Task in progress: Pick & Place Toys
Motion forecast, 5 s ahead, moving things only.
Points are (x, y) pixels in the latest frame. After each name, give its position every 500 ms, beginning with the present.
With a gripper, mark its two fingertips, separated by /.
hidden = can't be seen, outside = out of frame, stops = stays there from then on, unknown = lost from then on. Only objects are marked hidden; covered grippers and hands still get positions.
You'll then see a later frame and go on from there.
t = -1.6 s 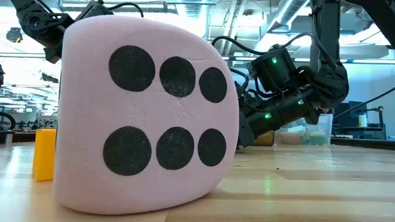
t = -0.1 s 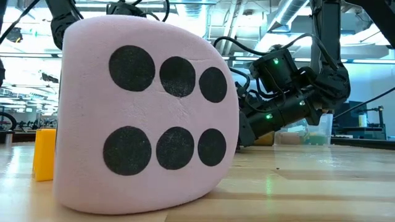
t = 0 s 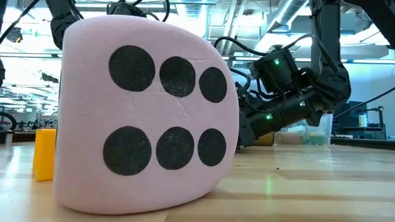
robot's left gripper: (195, 100)/(200, 89) (187, 114)/(191, 105) (192, 106)/(196, 95) (195, 98)/(199, 84) (196, 96)/(200, 84) (196, 96)/(201, 83) (198, 82)/(202, 68) (193, 40)/(193, 21) (184, 11)/outside (157, 11)/(161, 1) (134, 39)/(139, 32)
robot's right gripper: (199, 151)/(206, 149) (199, 150)/(206, 148) (199, 150)/(206, 148) (198, 148)/(206, 146) (194, 133)/(202, 134) (192, 126)/(200, 127) (189, 114)/(198, 115) (176, 71)/(186, 80) (175, 67)/(184, 77) (172, 66)/(181, 77) (133, 65)/(149, 72)

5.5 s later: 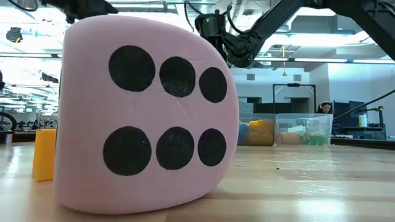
purple foam die: hidden hidden (54, 124) (54, 124) (54, 124) (54, 124) (59, 115) (53, 120) (49, 125) (51, 124) (61, 123)
robot's left gripper: (115, 20)/(121, 14) (128, 46)/(130, 44) (96, 71)/(98, 68) (52, 92)/(59, 95) (60, 99)/(60, 99) (65, 115)/(65, 115) (120, 80)/(120, 80) (84, 73)/(84, 73) (75, 84)/(75, 84) (56, 86)/(56, 86) (24, 104)/(24, 104)
robot's right gripper: (150, 68)/(164, 78) (135, 59)/(144, 74) (121, 51)/(132, 70) (134, 67)/(144, 87) (142, 68)/(150, 89) (142, 60)/(150, 86) (144, 65)/(152, 88) (145, 82)/(159, 83) (175, 137)/(184, 135) (193, 148)/(201, 147) (194, 150)/(200, 149)

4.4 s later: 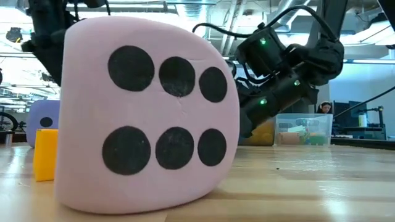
purple foam die: (49, 125) (59, 123) (70, 122) hidden hidden hidden hidden hidden hidden hidden hidden
robot's left gripper: (66, 86)/(66, 86) (25, 103)/(25, 103) (37, 108)/(37, 108) (79, 126)/(79, 126) (147, 138)/(147, 138) (156, 136)/(156, 136) (139, 114)/(139, 114) (134, 117)/(134, 117) (135, 116)/(135, 116) (145, 103)/(145, 103) (147, 102)/(147, 102)
robot's right gripper: (192, 146)/(200, 146) (194, 150)/(200, 149) (194, 149)/(200, 149) (193, 150)/(199, 149) (193, 149)/(198, 148) (192, 148)/(198, 148) (186, 138)/(192, 141) (181, 127)/(189, 133) (181, 127)/(189, 133) (182, 128)/(192, 134) (181, 126)/(189, 132)

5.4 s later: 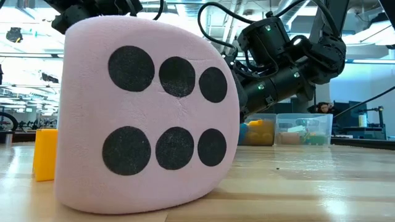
robot's left gripper: (148, 103)/(148, 103) (149, 112)/(149, 112) (158, 105)/(158, 105) (169, 101)/(169, 101) (170, 99)/(170, 99) (177, 84)/(177, 84) (180, 79)/(180, 79) (179, 66)/(179, 66) (181, 57)/(181, 57) (184, 49)/(184, 49) (182, 55)/(182, 55)
robot's right gripper: (178, 122)/(187, 130) (174, 117)/(184, 126) (173, 117)/(183, 127) (159, 105)/(170, 119) (159, 106)/(173, 120) (160, 105)/(176, 120) (159, 103)/(175, 118) (158, 99)/(174, 115) (157, 95)/(173, 112) (155, 86)/(170, 105) (155, 86)/(170, 102)

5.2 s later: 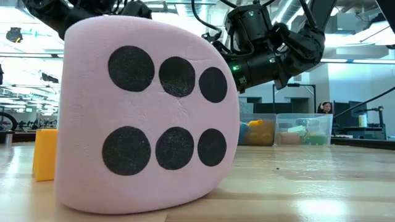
robot's left gripper: (179, 62)/(179, 62) (133, 81)/(133, 81) (118, 97)/(118, 97) (115, 101)/(115, 101) (107, 113)/(107, 113) (111, 110)/(111, 110) stops
robot's right gripper: (155, 89)/(170, 105) (153, 84)/(164, 96) (155, 81)/(177, 92) (147, 75)/(166, 82) (154, 74)/(172, 86) (149, 65)/(168, 77) (141, 71)/(161, 80) (132, 60)/(153, 75) (138, 77)/(159, 89) (133, 76)/(154, 89) (113, 80)/(136, 93)

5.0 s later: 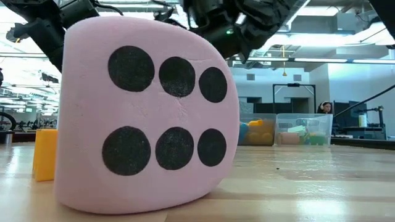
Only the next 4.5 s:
robot's left gripper: (111, 111)/(111, 111) (106, 114)/(106, 114) (105, 114)/(105, 114) (105, 114)/(105, 114) (105, 114)/(105, 114) (105, 114)/(105, 114) (102, 118)/(102, 118) (86, 125)/(86, 125) (84, 123)/(84, 123) (88, 122)/(88, 122)
robot's right gripper: (113, 80)/(136, 93) (104, 83)/(131, 92) (107, 93)/(133, 102) (108, 97)/(133, 107) (112, 100)/(137, 108) (114, 101)/(139, 108) (112, 100)/(133, 110) (109, 98)/(130, 109) (109, 98)/(129, 109) (108, 97)/(127, 109)

